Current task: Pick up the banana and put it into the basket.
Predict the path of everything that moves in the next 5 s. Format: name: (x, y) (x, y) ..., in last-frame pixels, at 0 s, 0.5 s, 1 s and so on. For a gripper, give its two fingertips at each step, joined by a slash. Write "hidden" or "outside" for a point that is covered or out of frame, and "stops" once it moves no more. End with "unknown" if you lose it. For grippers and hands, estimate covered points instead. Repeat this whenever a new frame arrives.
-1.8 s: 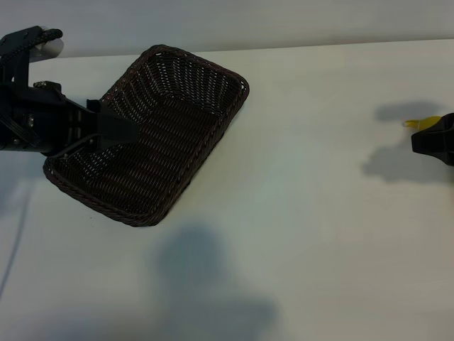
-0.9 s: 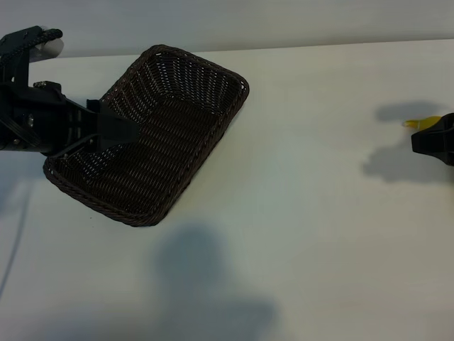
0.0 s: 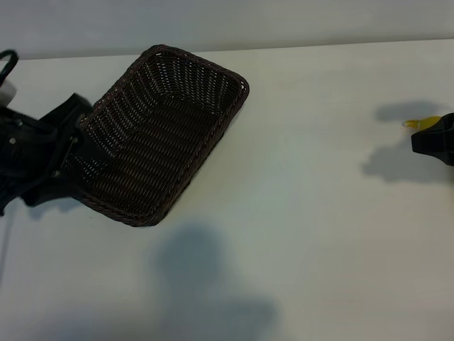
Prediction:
dark brown wicker basket: (149, 135) (149, 135) (149, 135) (151, 134) (176, 129) (208, 123) (242, 134) (249, 153) (248, 158) stops
robot's left gripper: (76, 186)/(103, 156) (69, 217)/(95, 185) (83, 214)/(105, 184) (98, 206)/(103, 198) (97, 197)/(103, 190) (107, 147)/(115, 144) (157, 143)/(166, 142) (167, 159)/(175, 158) (163, 160)/(180, 158) (144, 155)/(175, 152) (95, 110)/(129, 114)

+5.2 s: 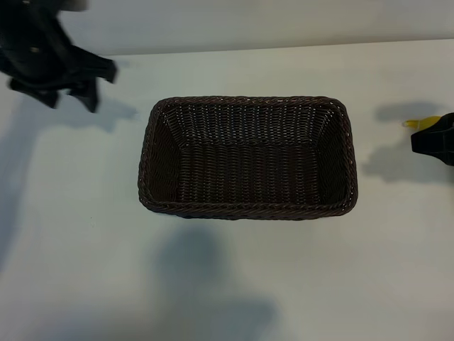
robot's left gripper: (57, 100)/(94, 104) outside/(23, 100) outside outside outside outside outside stops
robot's right gripper: (418, 144)/(450, 139) (418, 144)/(450, 139) (417, 146)/(448, 141) (417, 146)/(448, 142) (417, 146)/(448, 142) (417, 148)/(448, 144) (442, 158)/outside outside (450, 154)/outside (446, 165)/outside outside

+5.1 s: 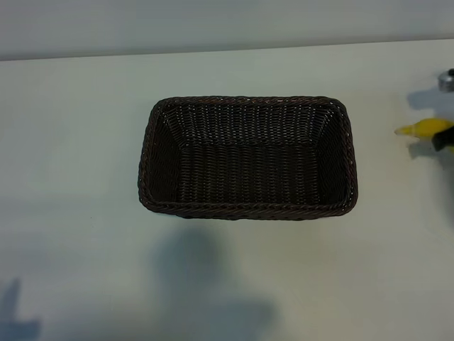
yellow banana: (450, 151) (437, 95) (342, 102) (252, 109) (254, 138) (258, 159) stops
robot's right gripper: outside outside (331, 118)/(352, 104) (261, 123)/(276, 103) (260, 148)/(274, 129) (261, 154)/(285, 127) (267, 103)/(296, 83) (388, 72)/(422, 64) outside outside outside

